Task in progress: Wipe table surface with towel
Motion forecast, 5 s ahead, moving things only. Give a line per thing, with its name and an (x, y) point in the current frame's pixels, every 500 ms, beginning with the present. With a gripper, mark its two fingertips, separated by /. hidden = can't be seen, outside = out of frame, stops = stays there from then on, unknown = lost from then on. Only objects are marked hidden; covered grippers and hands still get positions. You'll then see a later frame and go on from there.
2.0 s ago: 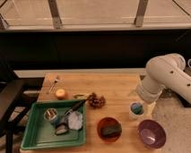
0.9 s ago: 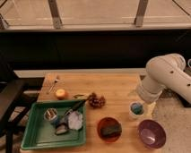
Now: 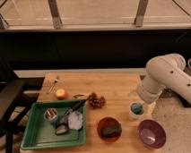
robot's right gripper: (145, 116)/(129, 97) (141, 114)/(125, 96) (120, 114)/(105, 96) (102, 118)/(88, 100) (101, 118)/(89, 100) (90, 123)/(80, 105) (82, 128)/(75, 110) (78, 133)/(73, 114) (78, 133)/(73, 114) (77, 135)/(74, 117) (76, 136)/(73, 117)

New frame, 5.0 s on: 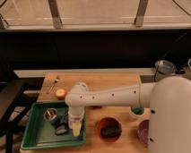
pale lavender towel: (75, 121) (74, 122) (73, 124) (74, 123) (75, 113) (82, 99) (85, 95) (91, 94) (102, 95) (113, 95) (115, 95)
robot's right gripper: (76, 136)/(73, 117) (73, 135)/(70, 121) (72, 129)/(72, 127) (73, 127)/(73, 126) (74, 118)/(73, 116) (82, 100)/(82, 99) (85, 98)/(85, 96) (88, 96)/(87, 95) (105, 96)/(105, 94) (113, 96)/(113, 95) (115, 96)/(115, 95)

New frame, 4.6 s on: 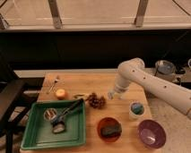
pale lavender towel: (115, 95) (116, 95) (116, 96) (115, 100) (117, 101) (120, 100) (120, 103) (121, 105) (124, 105) (123, 105) (122, 106)
robot's right gripper: (113, 97)/(113, 95) (114, 96)/(114, 95) (114, 97)/(114, 96) (113, 102)/(113, 101) (114, 103)/(114, 102) (118, 99)/(118, 98) (114, 98)/(114, 97) (116, 106)/(116, 105) (125, 103)/(125, 102) (118, 98)/(118, 97) (116, 105)/(116, 104)

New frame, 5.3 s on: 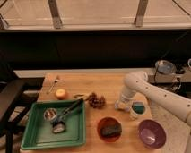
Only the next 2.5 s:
pale lavender towel: (122, 106) (120, 99) (117, 98) (115, 104) (122, 101) (117, 96)
robot's right gripper: (119, 107)/(119, 106) (122, 100)/(122, 99) (113, 97)/(113, 96) (112, 106)/(112, 105) (121, 104)/(121, 103) (116, 96)/(116, 95)

